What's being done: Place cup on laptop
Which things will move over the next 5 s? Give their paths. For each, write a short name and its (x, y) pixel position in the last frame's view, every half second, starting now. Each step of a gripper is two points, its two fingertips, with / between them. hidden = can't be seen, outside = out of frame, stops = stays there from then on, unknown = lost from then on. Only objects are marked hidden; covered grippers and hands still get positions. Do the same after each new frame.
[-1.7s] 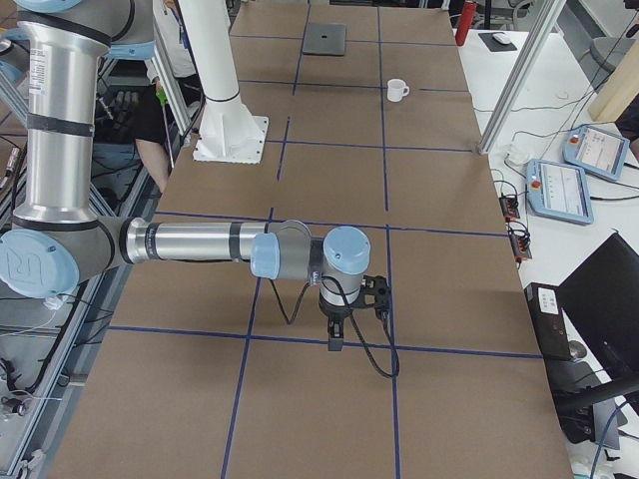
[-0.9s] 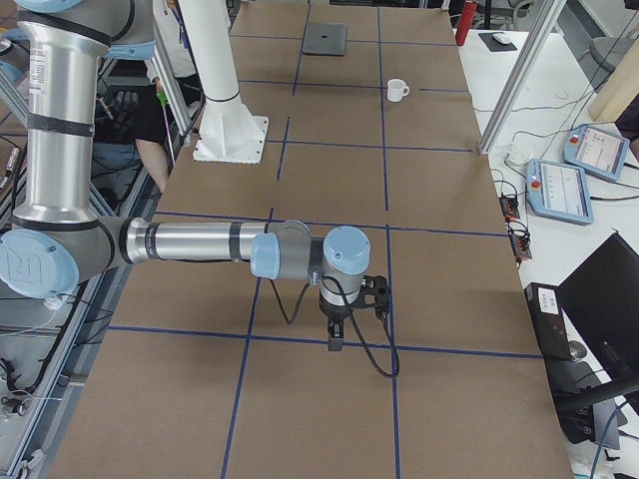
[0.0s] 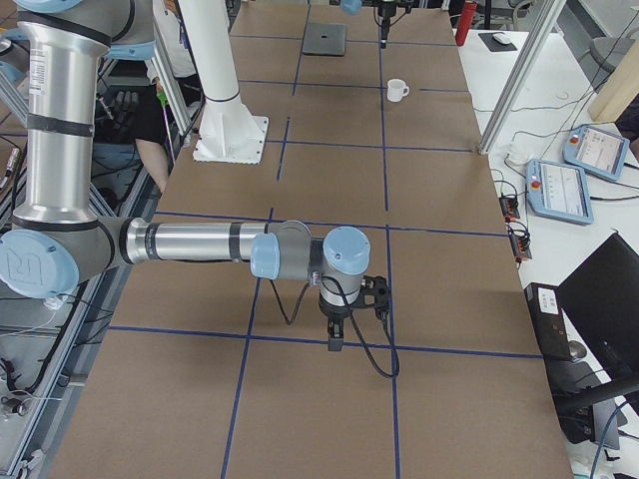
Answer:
white mug: (396, 90) (396, 90) (396, 89) (394, 80) (392, 71) (382, 58) (363, 41) (344, 24) (336, 18) (331, 15) (329, 20)
right gripper: (383, 48)/(383, 44) (397, 71)/(397, 67) (409, 91)/(409, 87) (406, 82)/(406, 79) (403, 73)/(403, 70) (393, 61)/(393, 59) (373, 44)/(373, 42) (354, 28)/(354, 26) (346, 22)/(346, 20) (341, 19)/(341, 17) (339, 23)/(339, 21)

